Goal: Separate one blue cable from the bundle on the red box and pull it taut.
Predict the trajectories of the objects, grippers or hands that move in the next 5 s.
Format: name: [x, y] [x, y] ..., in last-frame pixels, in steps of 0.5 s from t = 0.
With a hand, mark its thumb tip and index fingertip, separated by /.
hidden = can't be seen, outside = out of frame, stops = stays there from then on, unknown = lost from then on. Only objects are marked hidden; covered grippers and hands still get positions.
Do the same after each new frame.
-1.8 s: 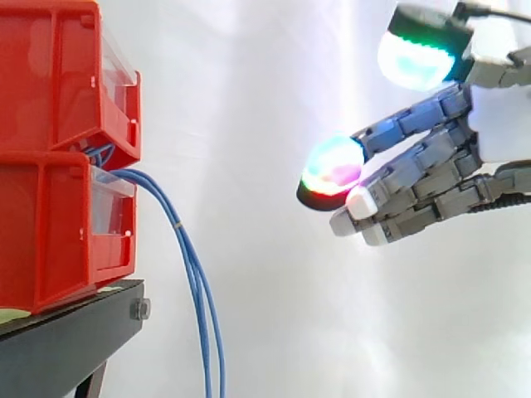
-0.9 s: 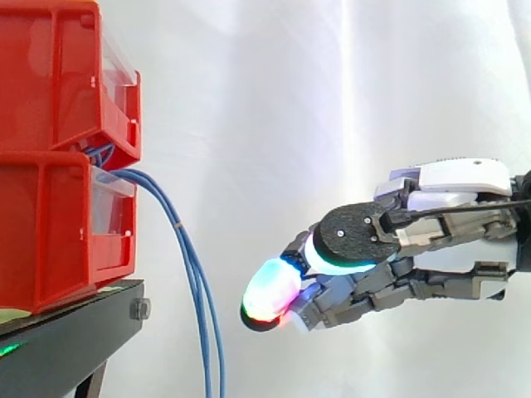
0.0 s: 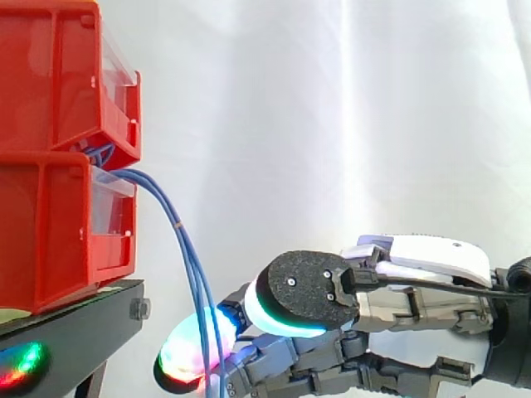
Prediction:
blue cable with tape marker: [187, 247] [194, 240] [202, 237] [212, 231] [221, 226] [217, 237] [237, 216] [255, 198] [273, 180] [279, 174] [274, 171]
bundle of blue cables: [184, 249] [191, 245] [199, 240] [210, 235] [219, 231] [216, 240] [237, 221] [255, 201] [272, 182] [277, 175] [271, 171]
robot hand with glowing fingertips: [253, 307]/[169, 358] [259, 265]/[154, 345] [236, 214]/[144, 310] [222, 209]/[158, 275] [204, 211]/[164, 259] [222, 245]/[196, 305] [214, 182]/[189, 235] [225, 160]/[204, 215] [236, 138]/[218, 194] [240, 133]/[220, 179] [230, 117]/[203, 160]

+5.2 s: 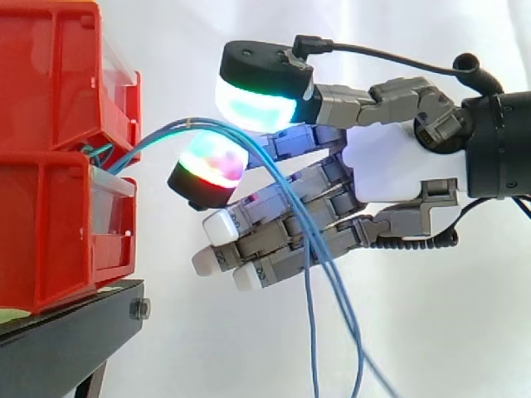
blue cable with tape marker: [270, 167] [262, 189] [257, 184] [262, 174] [269, 167] [274, 163] [277, 154] [272, 161] stops
bundle of blue cables: [269, 167] [261, 191] [255, 185] [254, 177] [254, 171] [255, 166] [275, 156] [270, 163] [270, 161] [270, 162] [267, 165]
robot hand with glowing fingertips: [224, 104]/[194, 151] [234, 139]/[204, 182] [228, 139]/[200, 170] [230, 135]/[198, 159] [230, 130]/[197, 150] [229, 126]/[197, 143] [222, 90]/[202, 138] [222, 104]/[204, 143] [228, 107]/[205, 143] [222, 102]/[206, 143] [223, 109]/[205, 143]

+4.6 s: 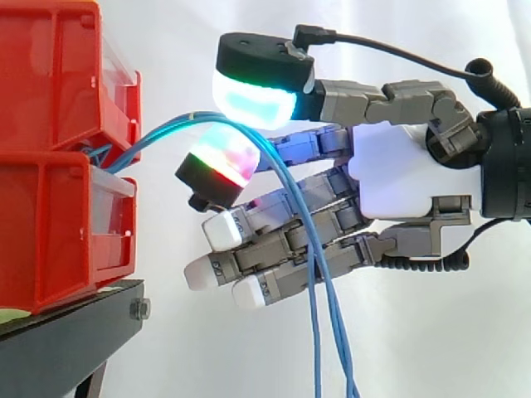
blue cable with tape marker: [274, 161] [274, 163] [273, 165] [273, 167] [277, 166] [282, 165] [278, 161] [276, 164] [265, 167] [262, 169] [258, 170]
bundle of blue cables: [270, 163] [266, 165] [261, 168] [256, 171] [257, 171] [258, 171] [265, 164] [270, 166] [261, 169] [258, 171] [254, 172]
robot hand with glowing fingertips: [221, 101]/[206, 143] [224, 111]/[205, 143] [227, 120]/[205, 143] [231, 129]/[204, 143] [231, 130]/[205, 143] [231, 131]/[205, 143] [232, 121]/[207, 143] [222, 106]/[207, 146] [228, 113]/[207, 146] [226, 117]/[201, 150] [223, 122]/[195, 153]

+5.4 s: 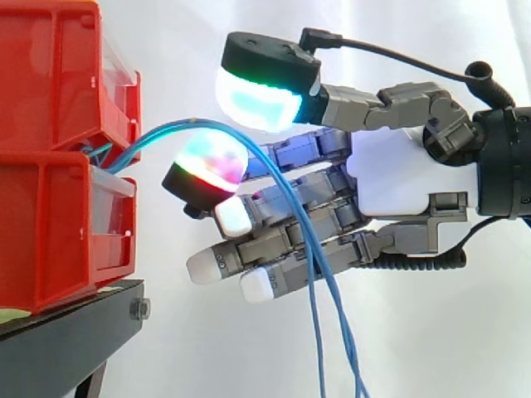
blue cable with tape marker: [270, 167] [262, 176] [247, 192] [255, 191] [267, 173] [267, 169] [272, 172] [271, 167] [275, 168] stops
bundle of blue cables: [269, 167] [261, 176] [246, 192] [253, 191] [264, 176] [264, 171] [256, 179] [269, 169] [264, 172] [259, 174] [256, 177]
robot hand with glowing fingertips: [224, 99]/[192, 151] [226, 103]/[192, 161] [216, 121]/[184, 181] [211, 142]/[184, 173] [216, 139]/[183, 151] [209, 91]/[187, 151] [214, 131]/[189, 154] [214, 70]/[191, 151] [209, 108]/[194, 149] [214, 110]/[194, 149] [217, 114]/[195, 150]

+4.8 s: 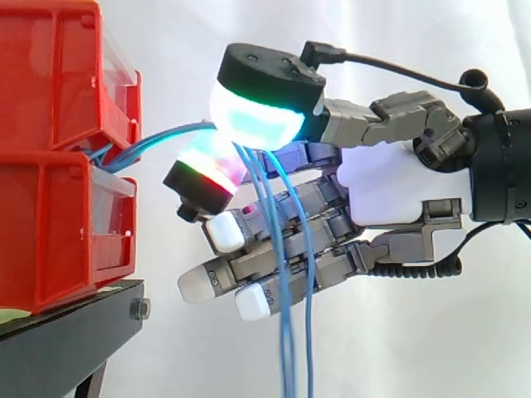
blue cable with tape marker: [278, 167] [280, 169] [281, 170] [281, 169] [283, 170] [285, 172] [283, 172] [275, 176] [310, 184] [345, 192] [344, 148]
bundle of blue cables: [256, 176] [256, 178] [256, 180] [252, 179] [245, 184] [214, 204] [216, 206] [215, 207] [207, 223] [199, 239] [193, 243]
robot hand with glowing fingertips: [218, 114]/[194, 149] [215, 113]/[195, 151] [213, 112]/[196, 152] [214, 102]/[196, 150] [215, 109]/[198, 151] [221, 141]/[199, 153] [212, 85]/[201, 153] [208, 116]/[201, 156] [272, 144]/[269, 183] [336, 172]/[338, 210] [337, 127]/[333, 170]

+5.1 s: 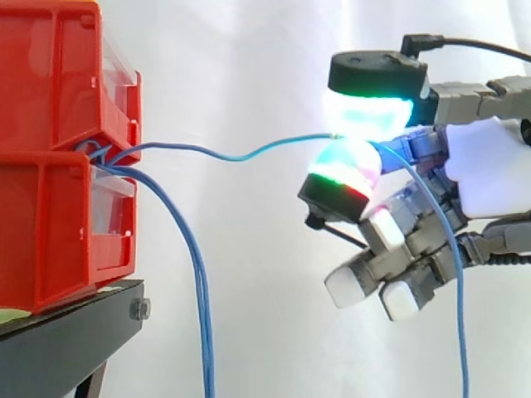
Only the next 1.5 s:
blue cable with tape marker: [342, 137] [339, 126] stops
robot hand with glowing fingertips: [334, 114]/[329, 159] [328, 103]/[322, 146] stops

